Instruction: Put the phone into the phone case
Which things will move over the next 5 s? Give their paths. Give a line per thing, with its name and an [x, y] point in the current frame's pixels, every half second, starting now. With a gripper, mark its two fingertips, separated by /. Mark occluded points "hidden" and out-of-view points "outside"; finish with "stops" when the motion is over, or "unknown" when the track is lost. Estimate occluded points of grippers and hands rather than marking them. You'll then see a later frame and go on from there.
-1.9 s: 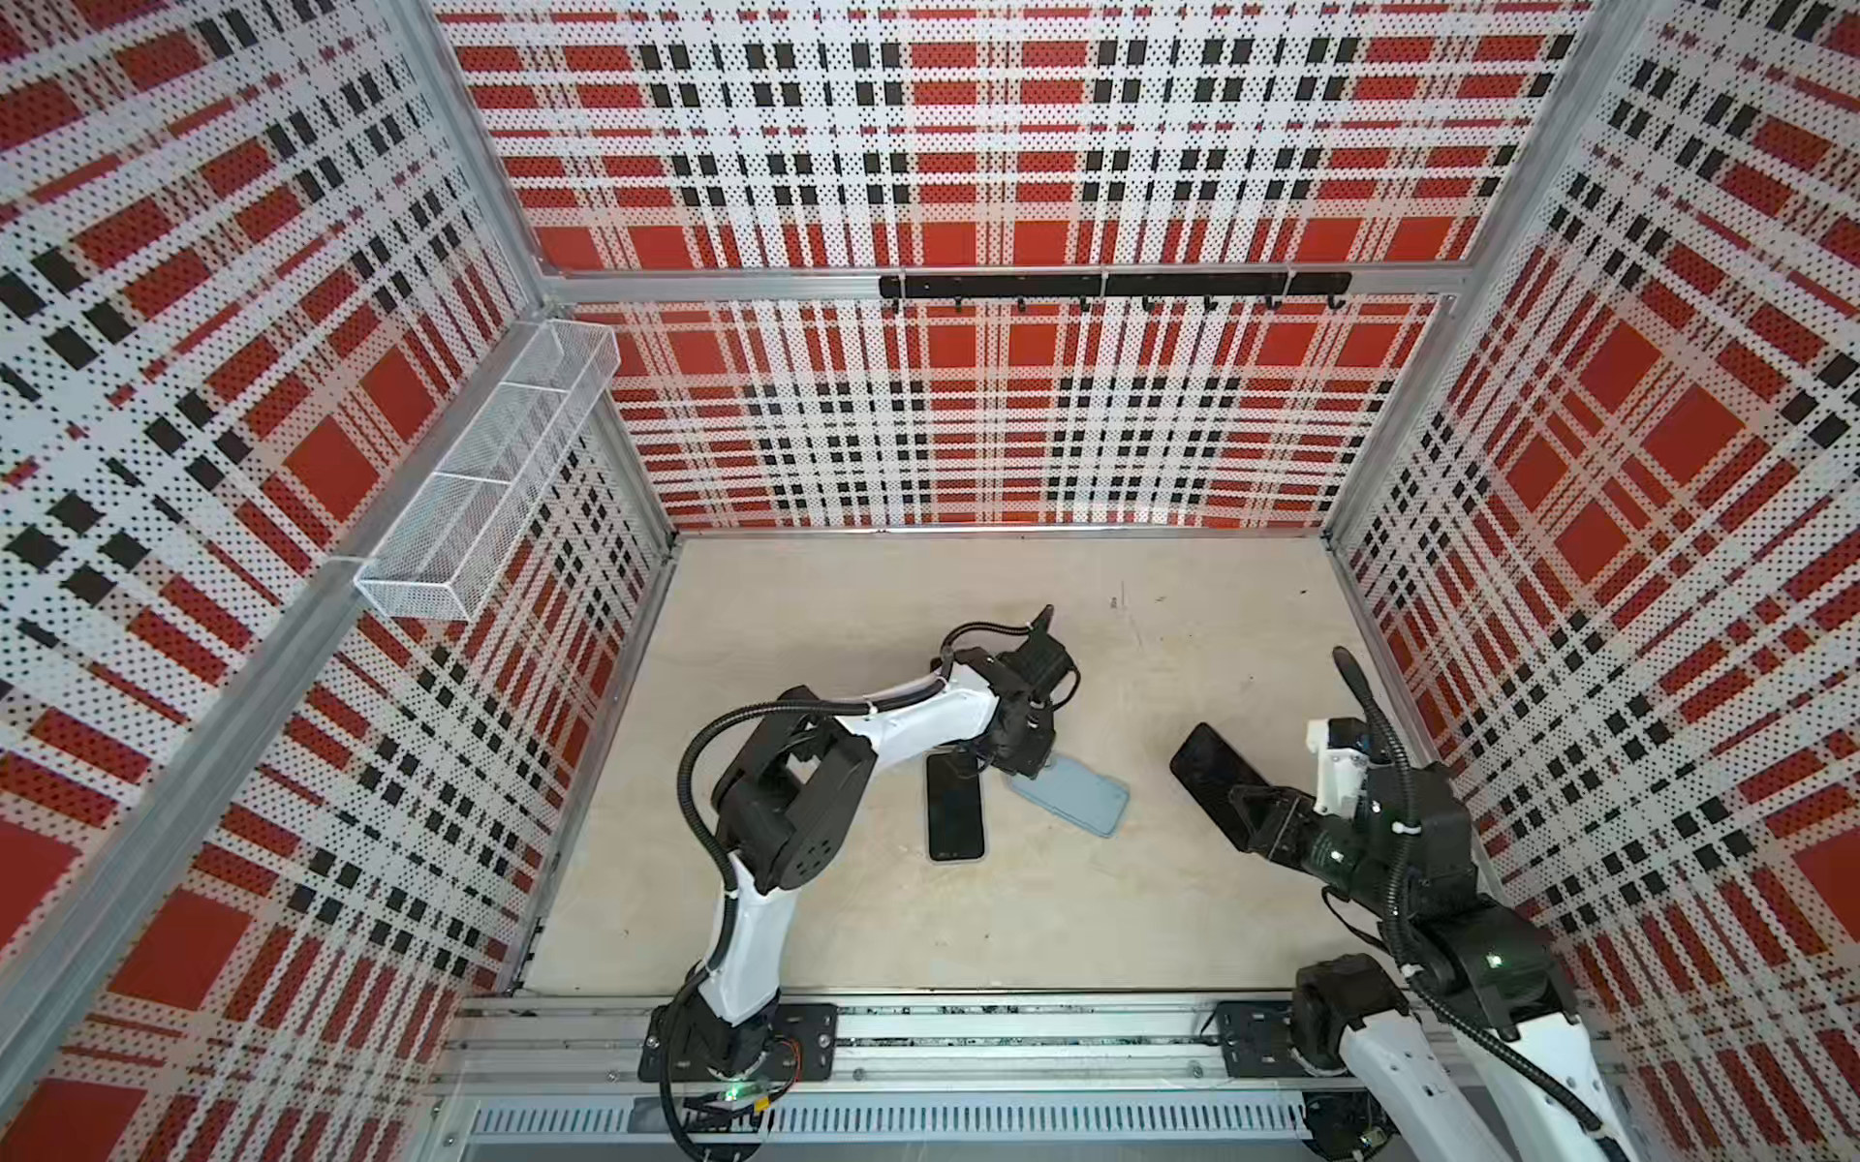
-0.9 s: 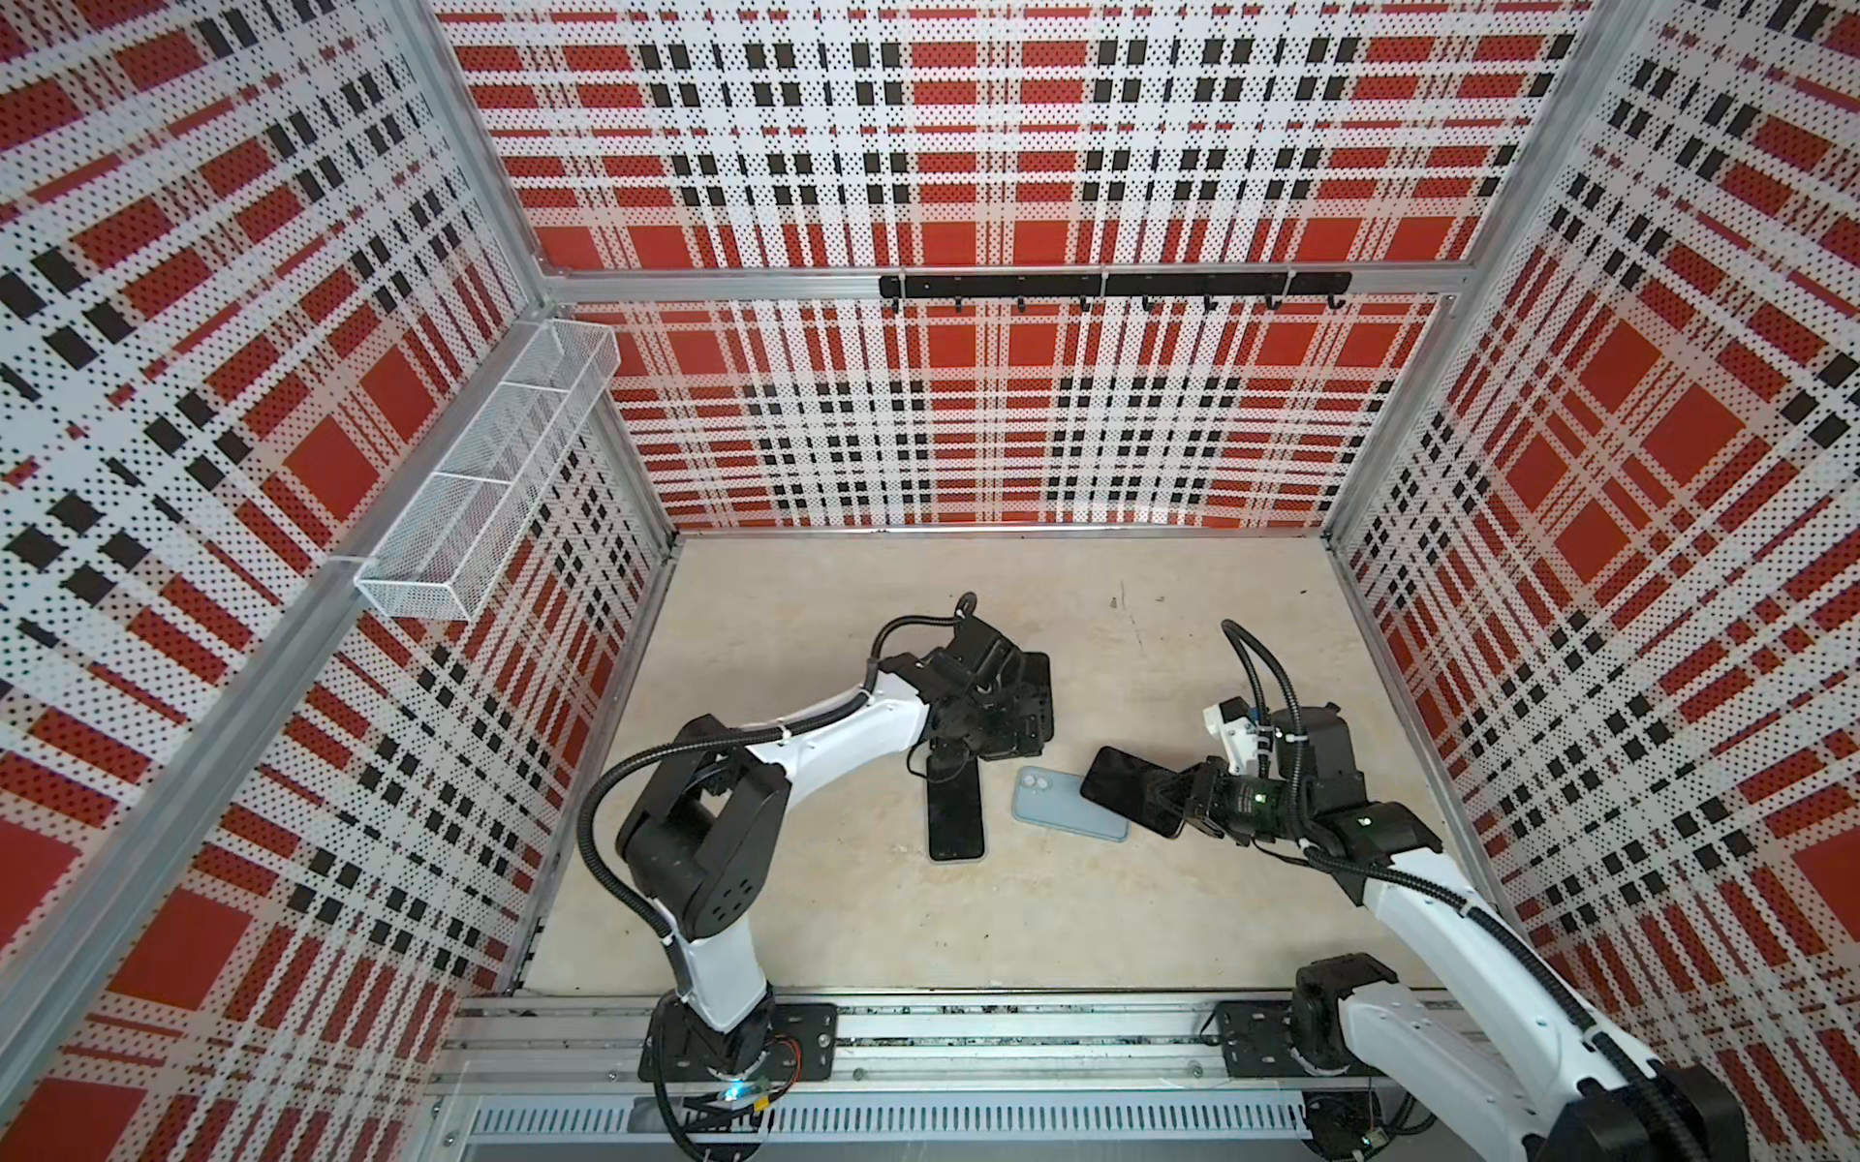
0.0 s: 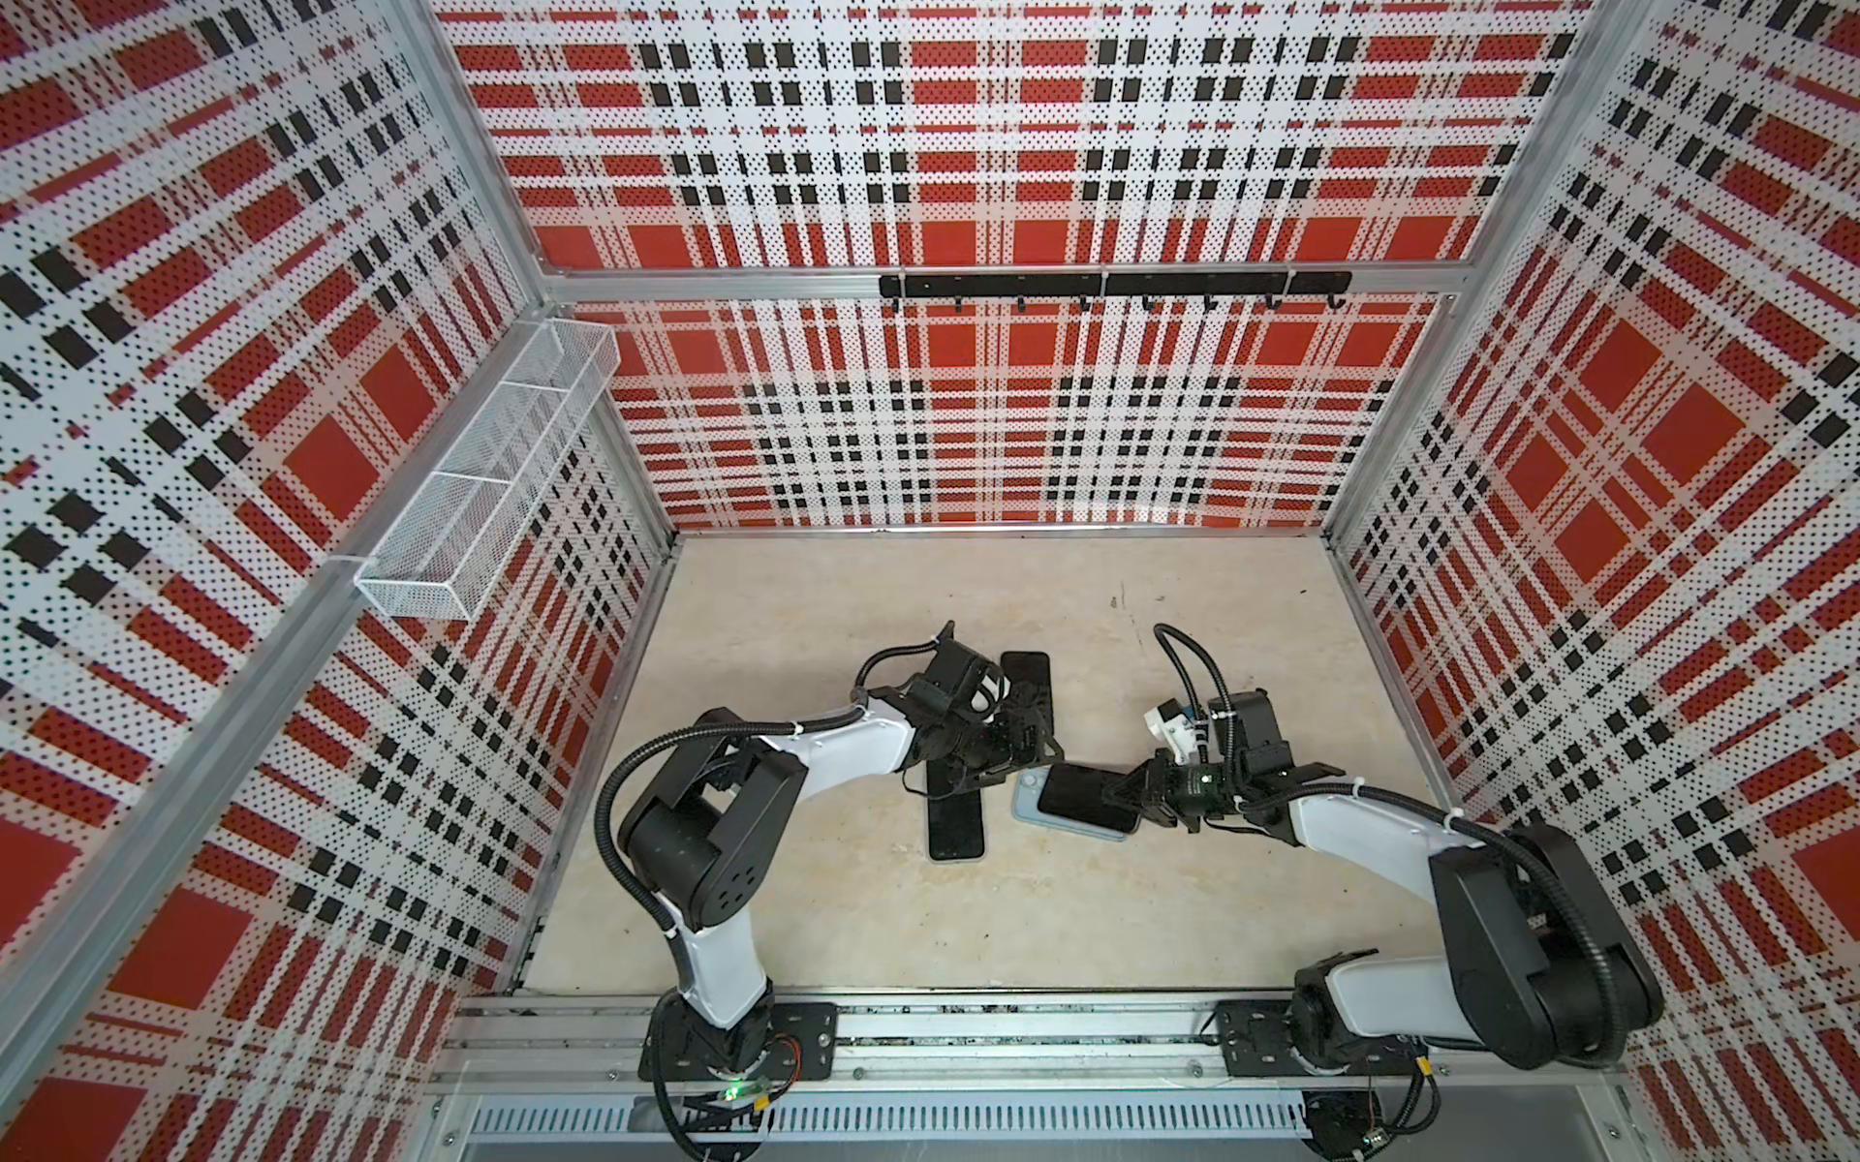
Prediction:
robot's left gripper: [1008, 776]/[1062, 758] [1014, 785]/[1066, 764] [1016, 786]/[1068, 765] [1018, 786]/[1069, 765] [1029, 789]/[1076, 770] [1042, 788]/[1075, 774] [1047, 788]/[1078, 775] [1023, 789]/[1061, 774] stops
robot's right gripper: [1104, 797]/[1105, 798] [1088, 800]/[1090, 801] [1081, 802]/[1093, 812] [1110, 787]/[1137, 801] [1139, 791]/[1165, 803] [1129, 820]/[1146, 827] [1120, 809]/[1143, 817] [1133, 800]/[1169, 814] [1134, 803]/[1150, 811] [1133, 806]/[1142, 810] [1128, 797]/[1129, 798]

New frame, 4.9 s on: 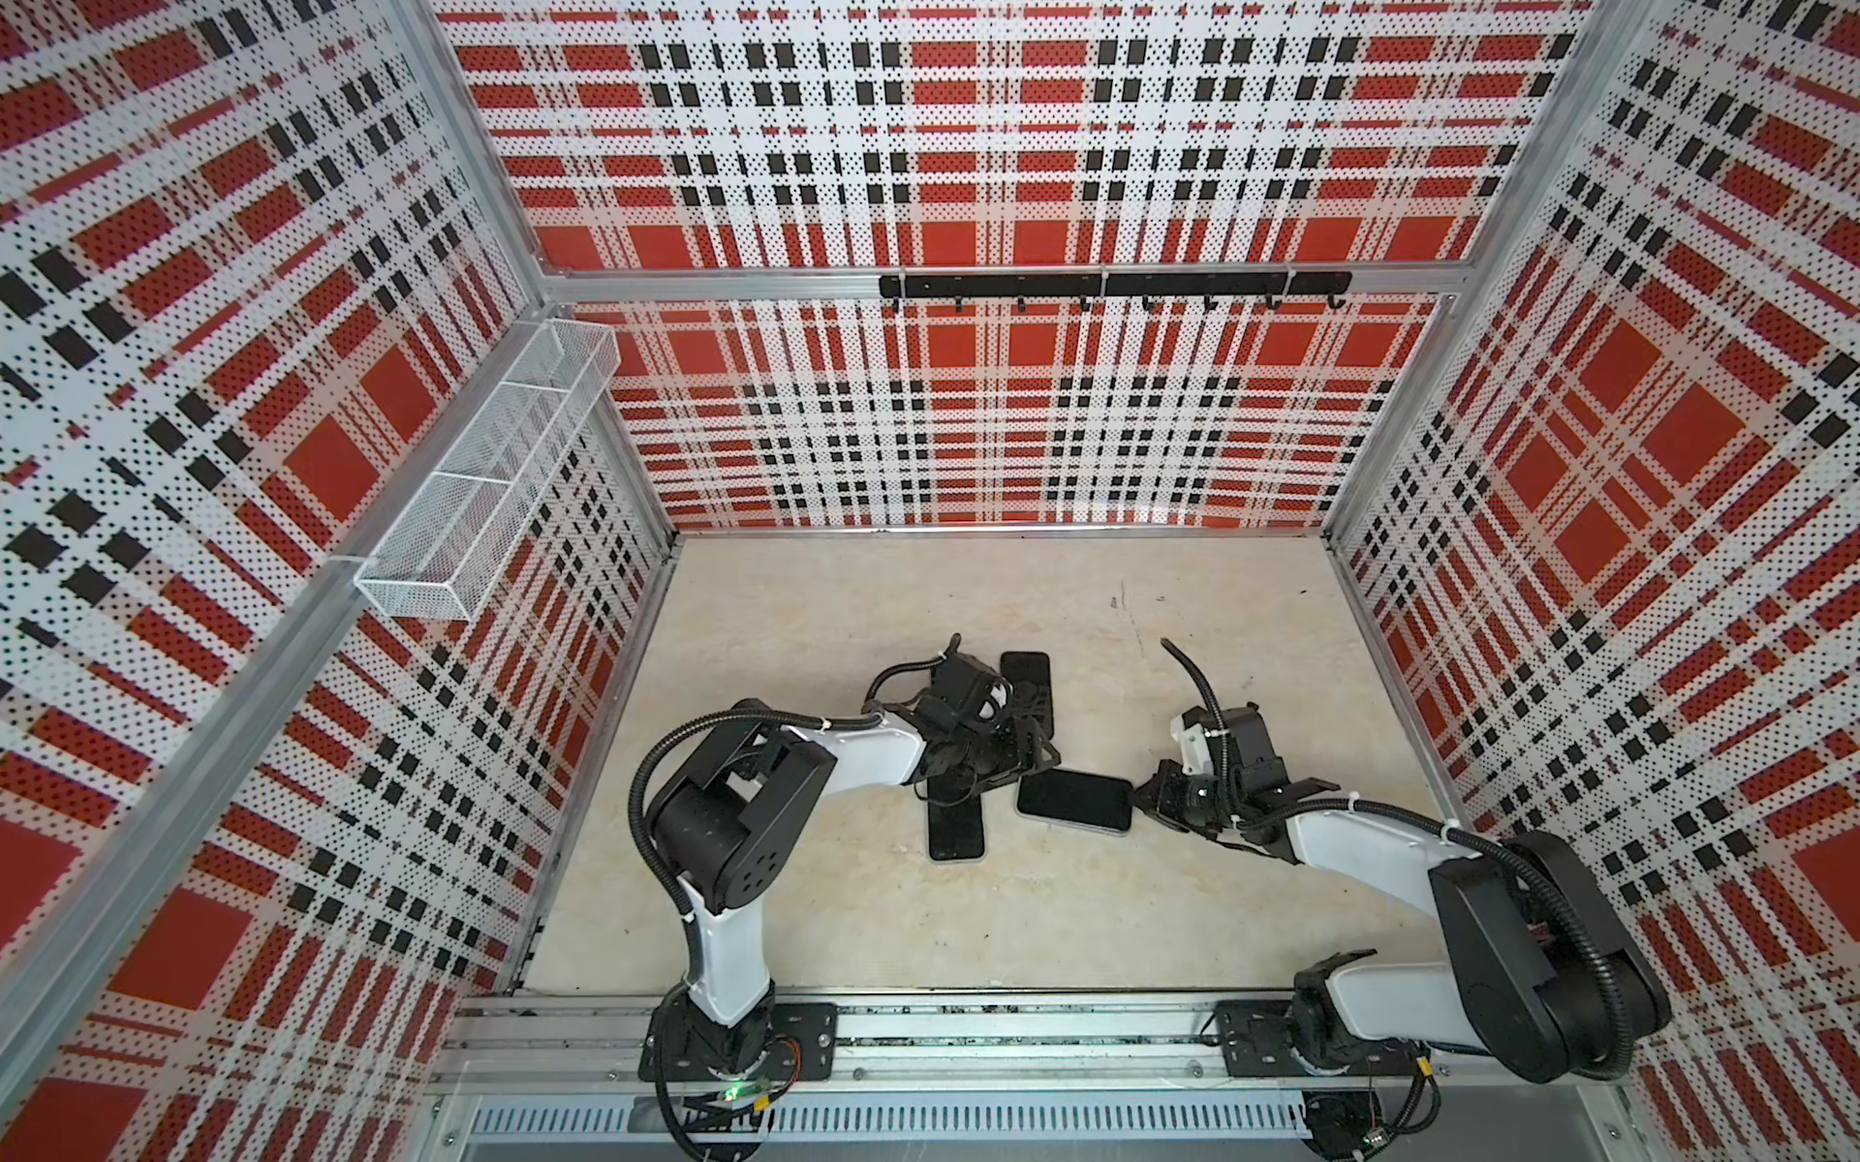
black phone: [1075, 799] [1077, 799] [1078, 798] [1075, 797] [1072, 802] [1075, 803] [1086, 762] [1088, 731] [1088, 723] [1091, 713] [1093, 705]
light blue phone case: [1075, 802] [1077, 802] [1078, 801] [1075, 799] [1072, 802] [1075, 803] [1086, 762] [1088, 731] [1088, 723] [1091, 713] [1093, 705]
robot's left gripper: [1024, 776]/[1061, 762] [1021, 771]/[1059, 757] [1026, 777]/[1063, 763] [1025, 775]/[1060, 760] [1032, 782]/[1067, 767] [1032, 783]/[1067, 768] [1017, 725]/[1059, 702] [1050, 708]/[1059, 700] [1051, 687]/[1052, 684] stops
robot's right gripper: [1130, 799]/[1131, 800] [1115, 799]/[1133, 807] [1103, 787]/[1130, 801] [1105, 796]/[1122, 808] [1100, 789]/[1110, 794] [1108, 796]/[1111, 797] [1137, 744]/[1139, 745] [1130, 732]/[1131, 734] [1131, 721]/[1132, 725] [1122, 738]/[1119, 744] [1121, 739]/[1120, 740]

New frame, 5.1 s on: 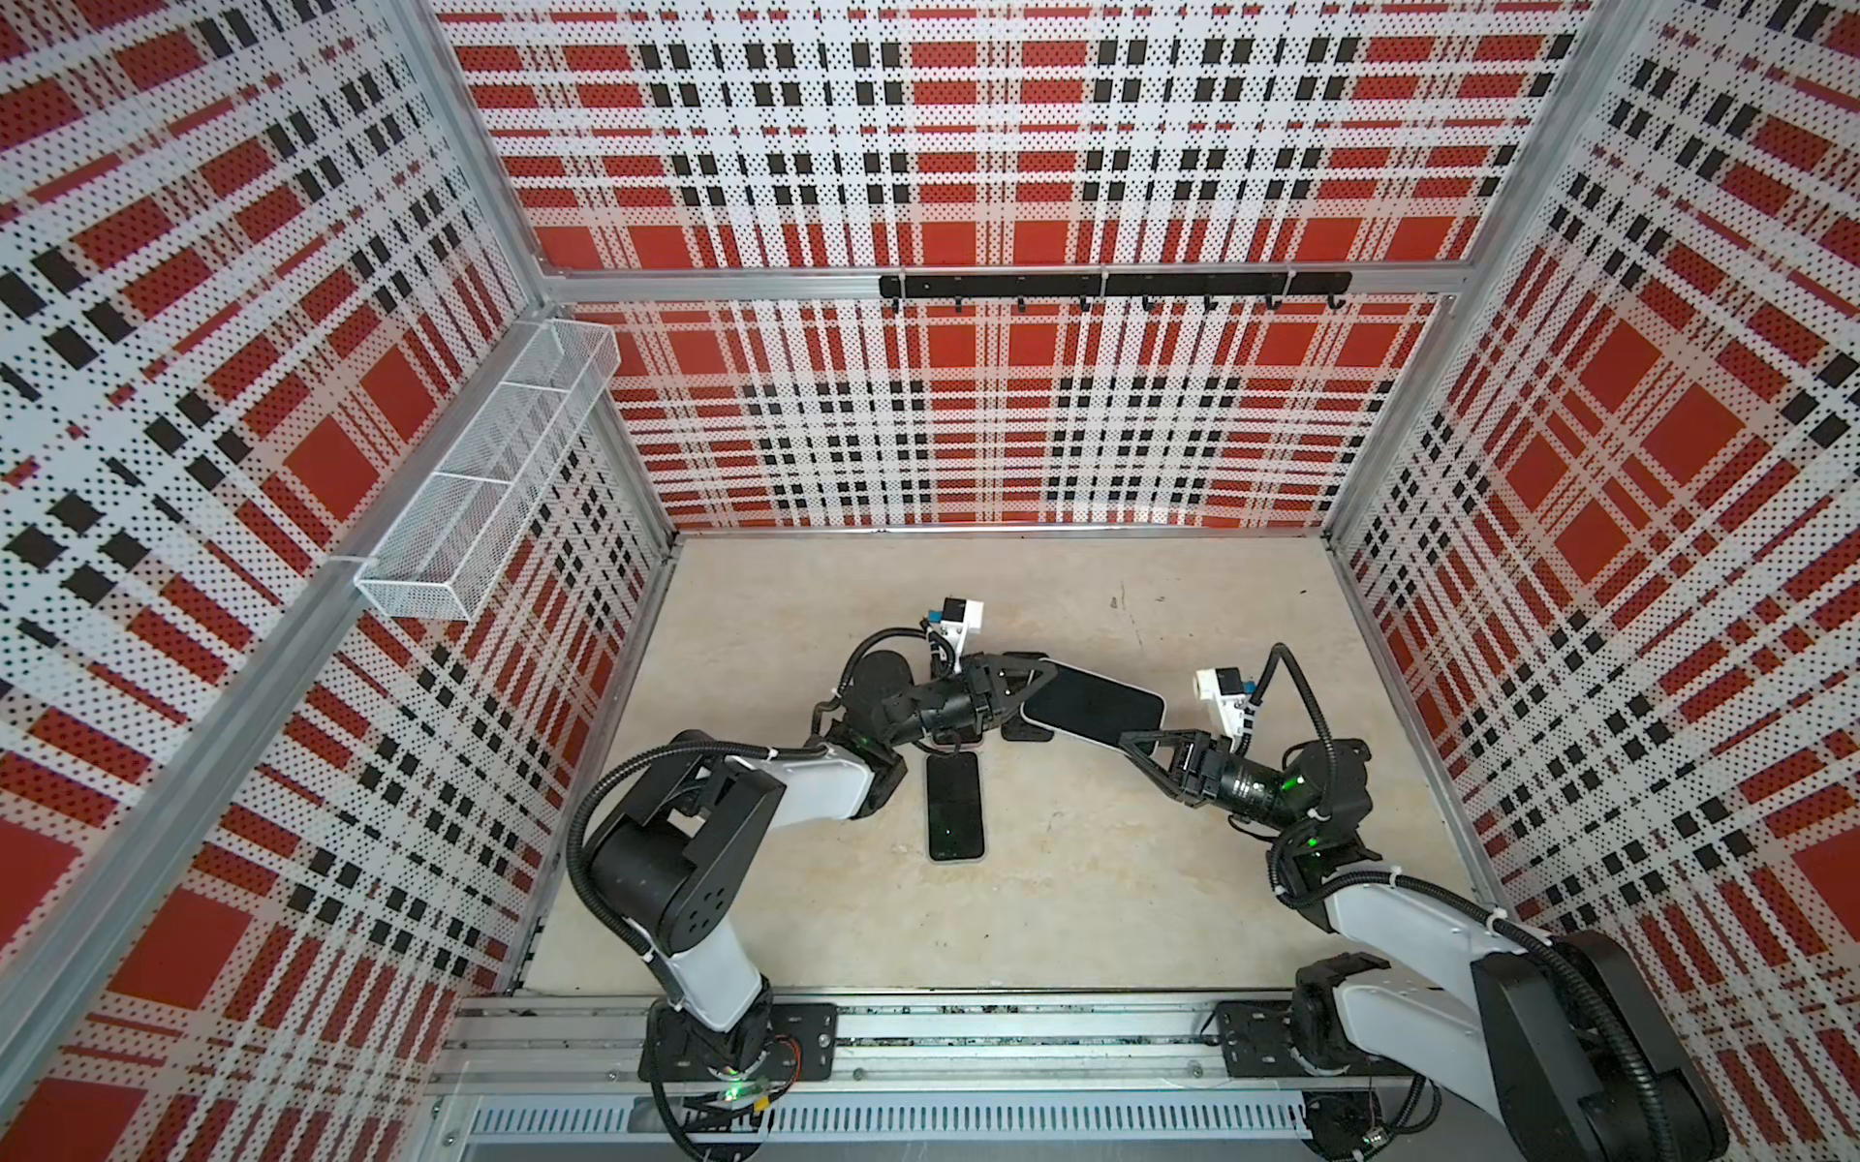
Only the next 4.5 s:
black phone: [1093, 706] [1096, 738] [1093, 755] [1087, 788] [1060, 789] [1041, 792] [1031, 805] stops
light blue phone case: [1093, 706] [1096, 738] [1093, 755] [1087, 788] [1060, 789] [1041, 792] [1031, 805] stops
robot's left gripper: [1054, 674]/[1056, 672] [1066, 687]/[1067, 685] [1067, 701]/[1069, 699] [963, 648]/[982, 633] [902, 675]/[944, 655] [898, 685]/[940, 665] [888, 688]/[931, 667] [821, 656]/[884, 634] [719, 723]/[792, 701] [730, 701]/[800, 691]
robot's right gripper: [1121, 738]/[1119, 742] [1127, 730]/[1130, 724] [1107, 762]/[1107, 761] [1103, 815]/[1106, 816] [1080, 811]/[1083, 813] [1044, 798]/[1048, 801] [1035, 805]/[1050, 815] [1081, 760]/[1119, 778] [1275, 714]/[1334, 731] [1247, 713]/[1304, 721]

